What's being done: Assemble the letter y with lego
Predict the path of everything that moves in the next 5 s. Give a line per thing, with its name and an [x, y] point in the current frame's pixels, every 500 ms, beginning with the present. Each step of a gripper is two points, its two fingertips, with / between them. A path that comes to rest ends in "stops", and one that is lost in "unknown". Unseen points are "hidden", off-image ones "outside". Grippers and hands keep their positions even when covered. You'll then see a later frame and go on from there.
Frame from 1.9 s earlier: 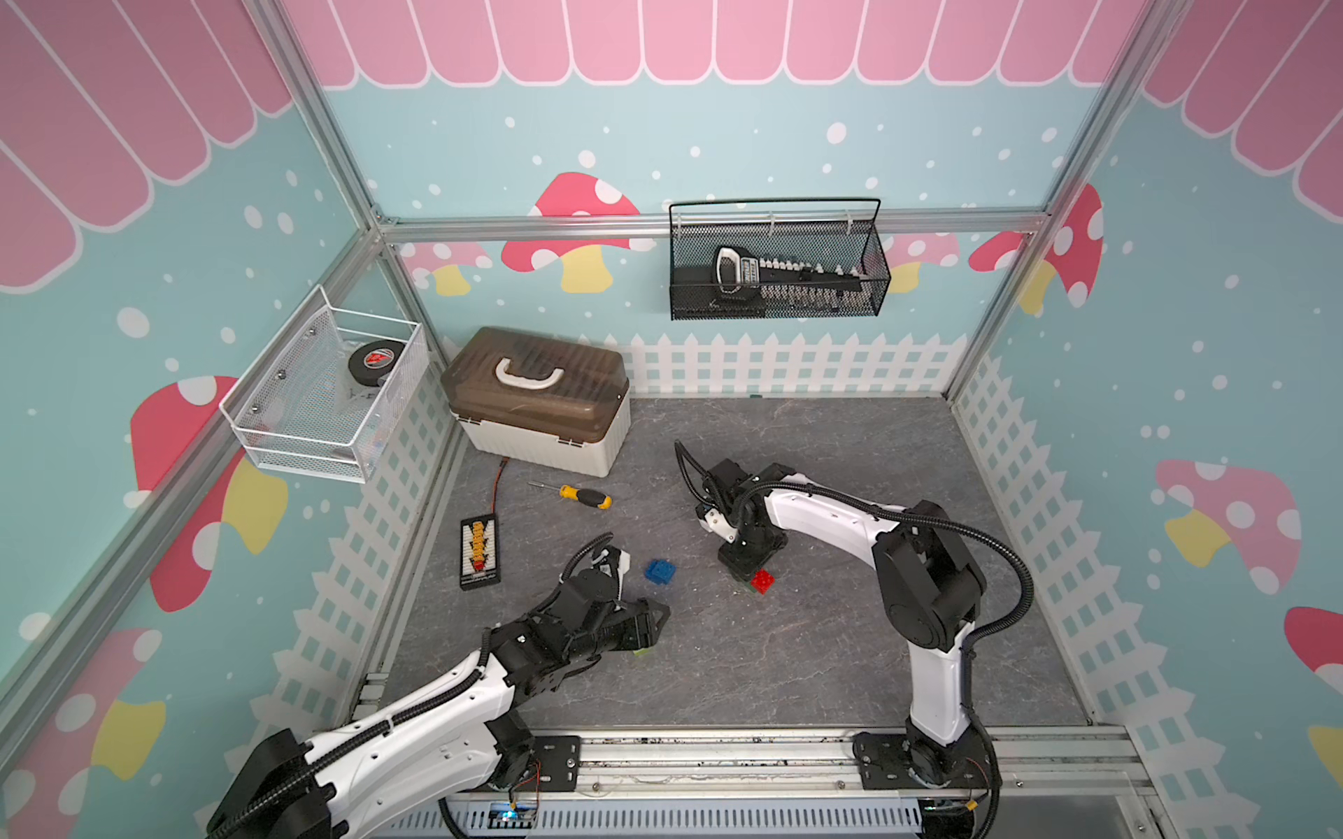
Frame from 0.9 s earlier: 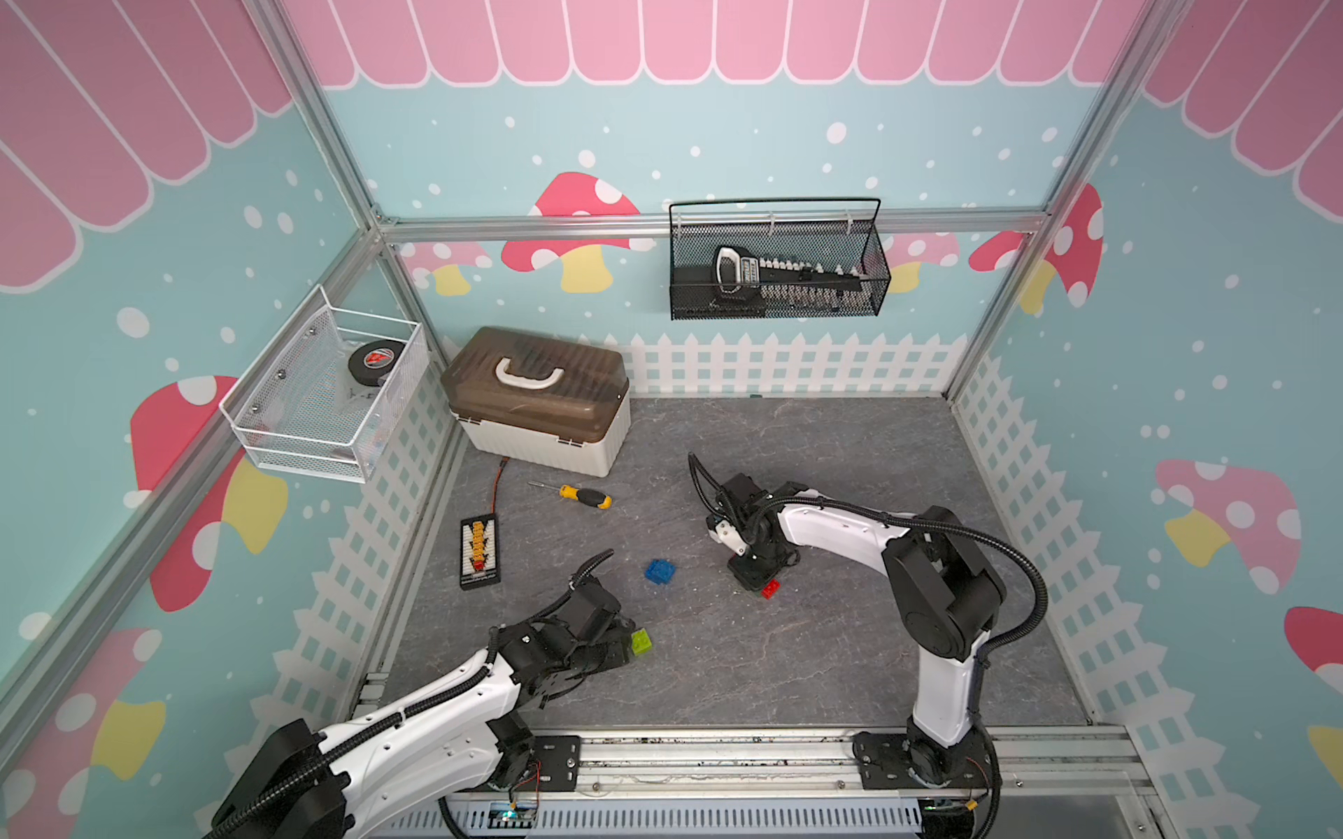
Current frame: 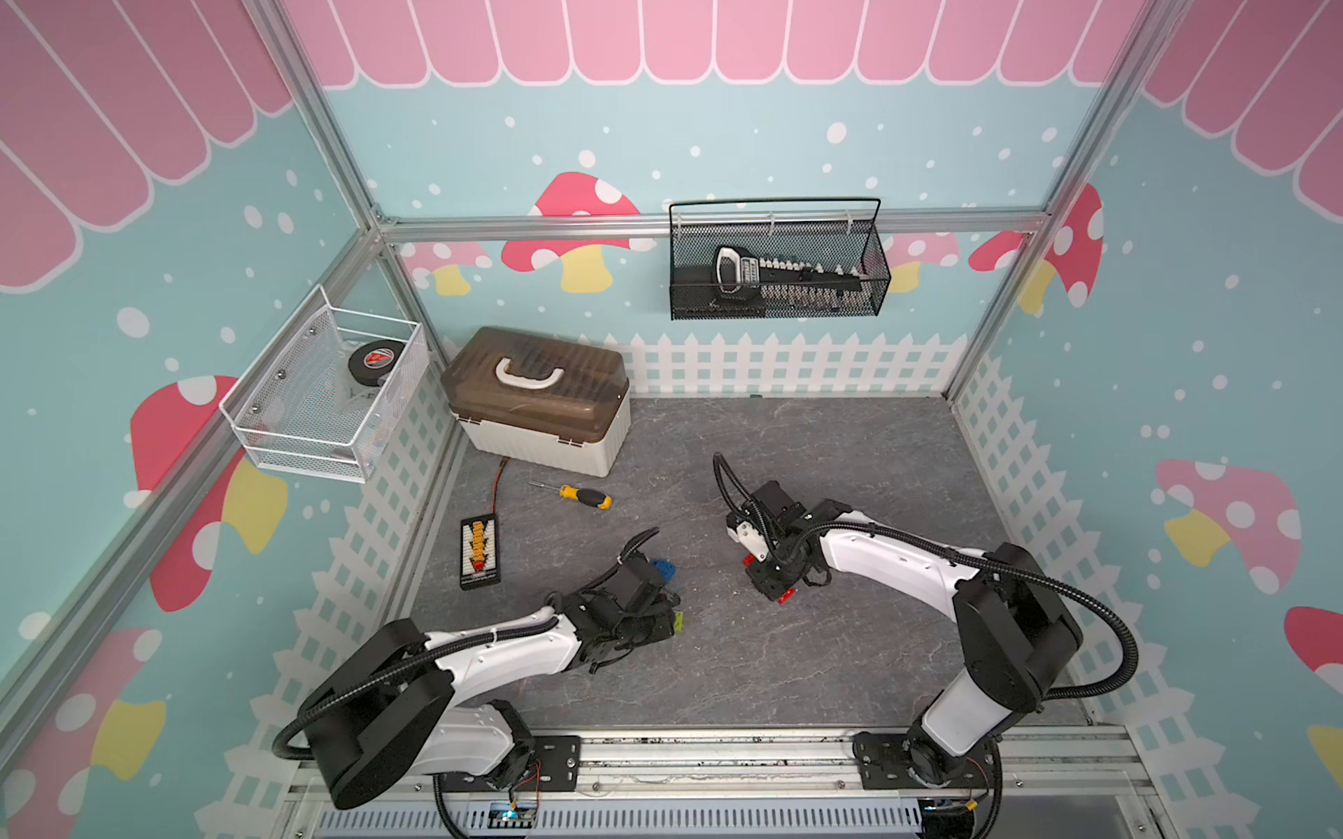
lime green lego brick: [674, 621] [720, 602] [724, 602] [724, 602] hidden [724, 602] hidden hidden hidden hidden hidden
red and green lego assembly: [768, 579] [774, 577] [758, 575] [734, 586] [729, 591] stops
robot's left gripper: [664, 621]/[674, 618] [711, 600]/[722, 598] [693, 581]/[718, 580] [596, 619]/[622, 611] [593, 629]/[618, 621] stops
robot's right gripper: [759, 586]/[771, 576] [766, 581]/[777, 571] [749, 582]/[759, 570] [731, 603]/[736, 588] [729, 607]/[731, 591] [724, 601]/[725, 586] [726, 607]/[727, 591] stops

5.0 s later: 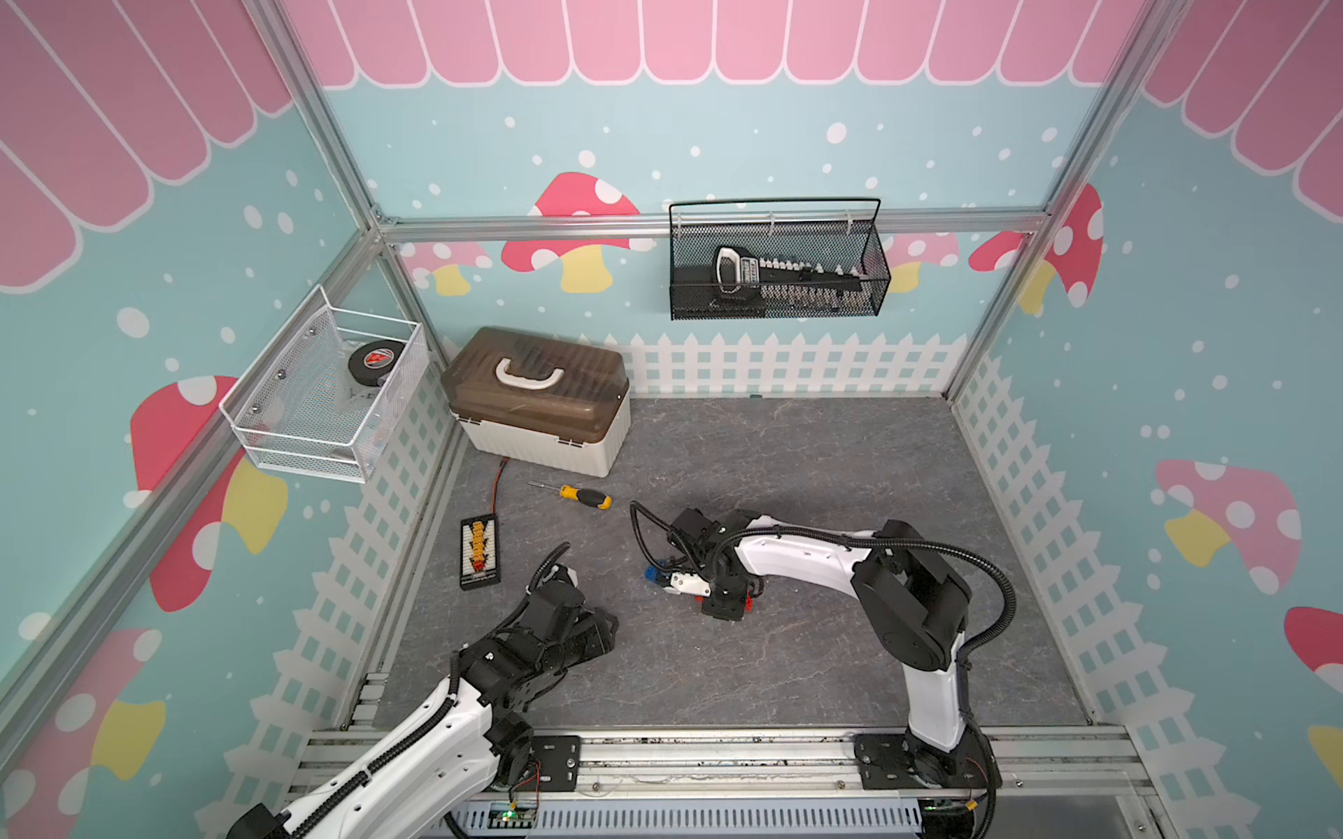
red and green lego assembly: [726, 600] [726, 600] [728, 600] [727, 600] [724, 596] [718, 580] [720, 577] stops
robot's left gripper: [592, 632]/[616, 622] [593, 630]/[617, 621] [594, 630]/[618, 621] [594, 629]/[618, 620] [597, 627]/[622, 618] [613, 580]/[636, 568] [636, 560]/[646, 554] [651, 569]/[657, 566] [653, 583]/[660, 580] [645, 577]/[663, 570] [648, 589]/[663, 583]
robot's right gripper: [723, 615]/[726, 597] [724, 617]/[728, 598] [724, 617]/[730, 596] [727, 621]/[733, 603] [727, 614]/[733, 598] [718, 591]/[724, 576] [718, 586]/[725, 571] stops

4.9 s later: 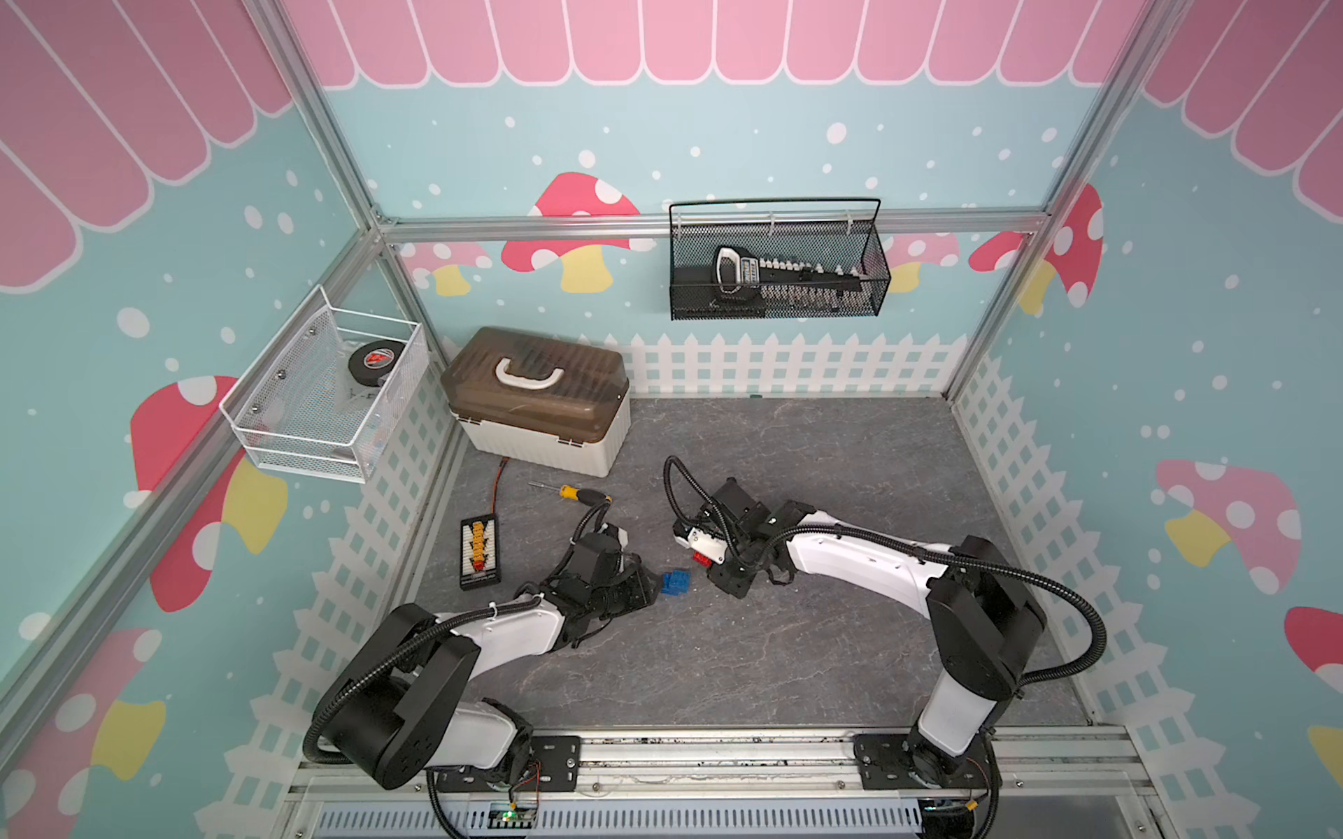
red and green lego assembly: [720, 568] [711, 564] [701, 571] [699, 572] [698, 574] [696, 575] stops
robot's right gripper: [716, 580]/[724, 565] [708, 576]/[715, 561] [699, 583]/[706, 569] [697, 585]/[703, 570] [695, 588]/[700, 573] stops

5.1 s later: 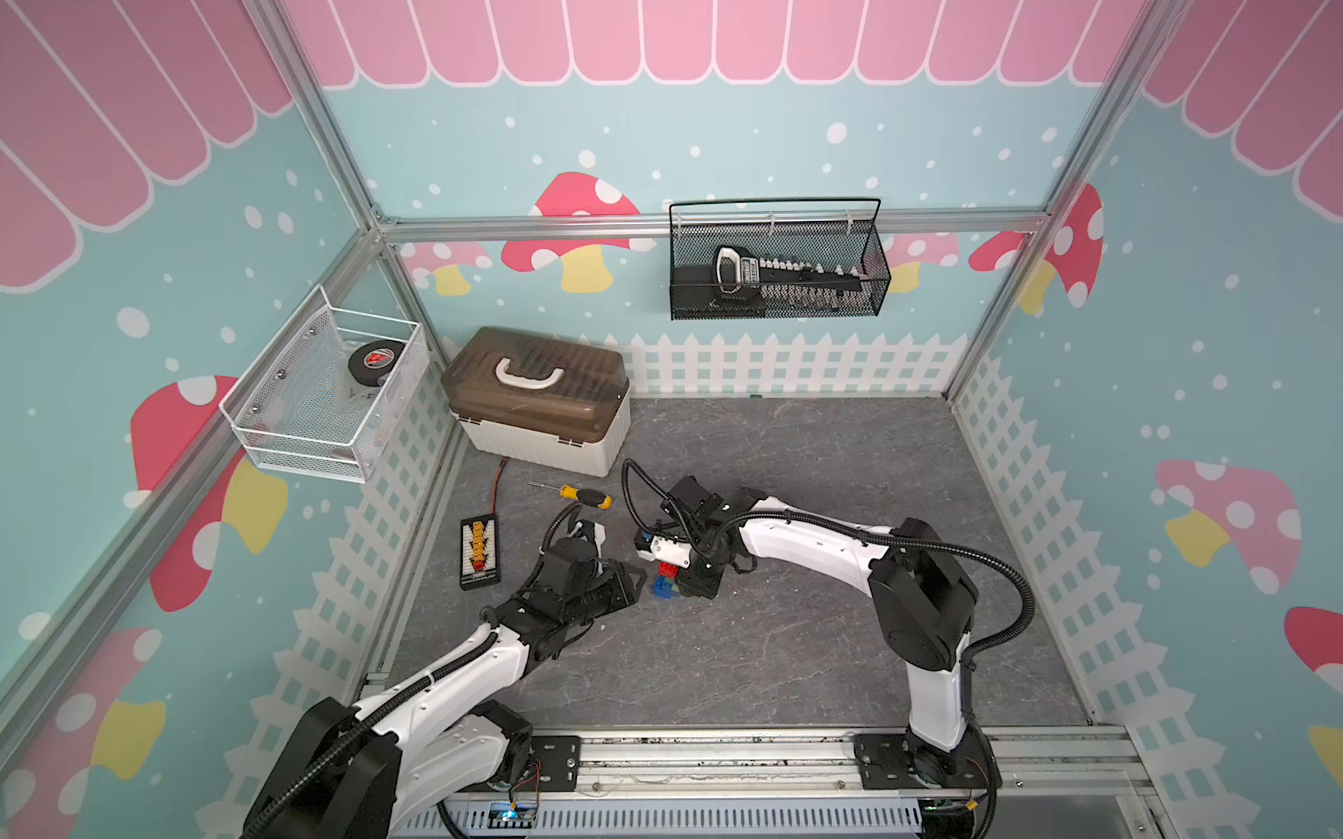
blue lego piece: [661, 585] [663, 580] [661, 598] [661, 602] [661, 598] [651, 608] [651, 608] [651, 608] [656, 612] stops
lime green lego brick: hidden [678, 578] [680, 596] [680, 598] [680, 596] [674, 606] [674, 606] [674, 606] [676, 604] stops
robot's left gripper: [627, 581]/[645, 575] [604, 585]/[622, 577] [605, 587]/[623, 578] [604, 587]/[622, 578] [604, 586]/[622, 578] [604, 587]/[622, 579] [603, 605]/[621, 596] [606, 609]/[624, 600] [605, 609]/[624, 601] [605, 610]/[623, 602] [601, 602]/[625, 591]
robot's right gripper: [686, 591]/[691, 576] [688, 587]/[694, 575] [687, 604]/[692, 595] [685, 608]/[691, 600] [686, 601]/[694, 592] [689, 597]/[697, 588] [716, 599]/[723, 590] [696, 636]/[703, 628] [694, 627]/[702, 619] [697, 605]/[705, 597] [704, 600]/[716, 587]

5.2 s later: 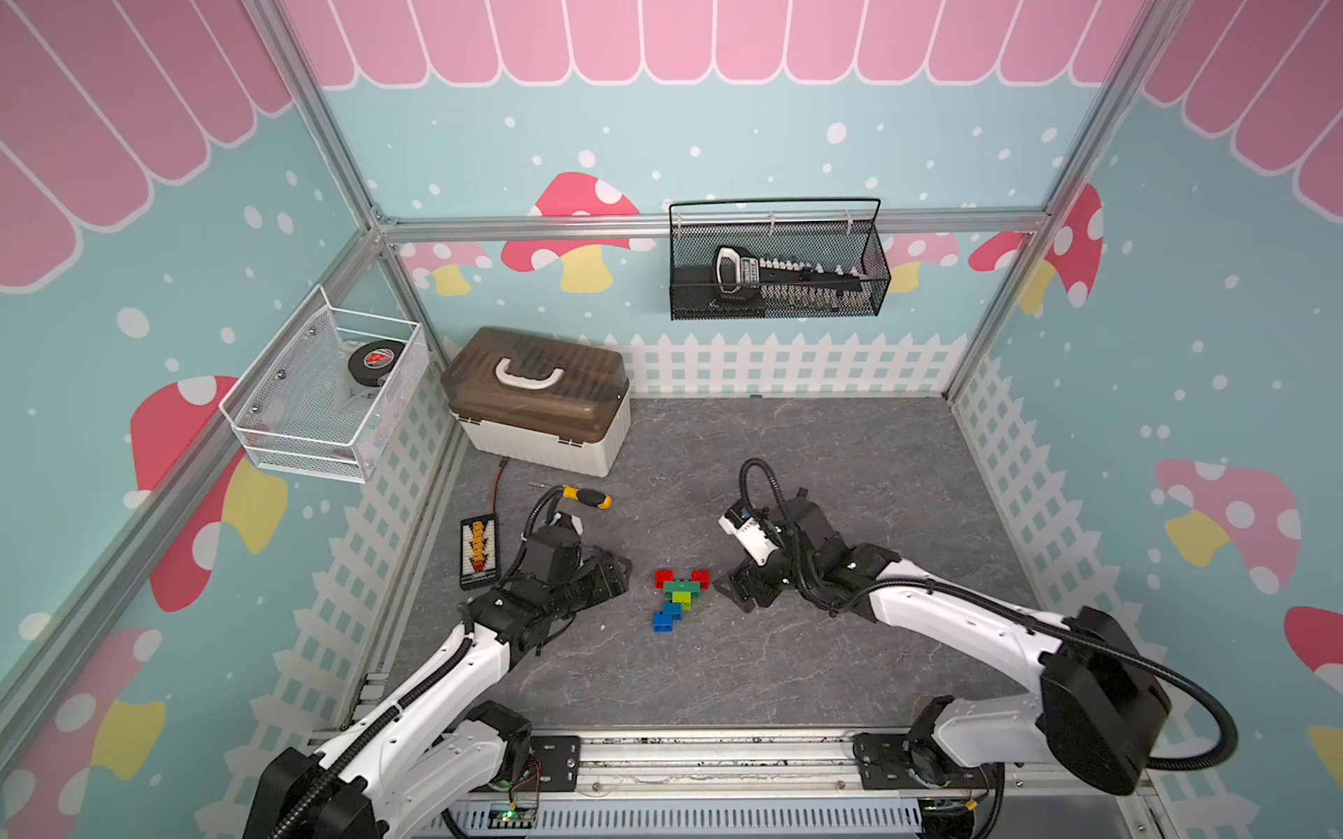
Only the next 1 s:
robot's left gripper: [596, 580]/[630, 565] [549, 492]/[603, 482] [502, 518]/[553, 507]
robot's right gripper: [715, 583]/[745, 554] [838, 495]/[895, 492] [886, 521]/[943, 529]

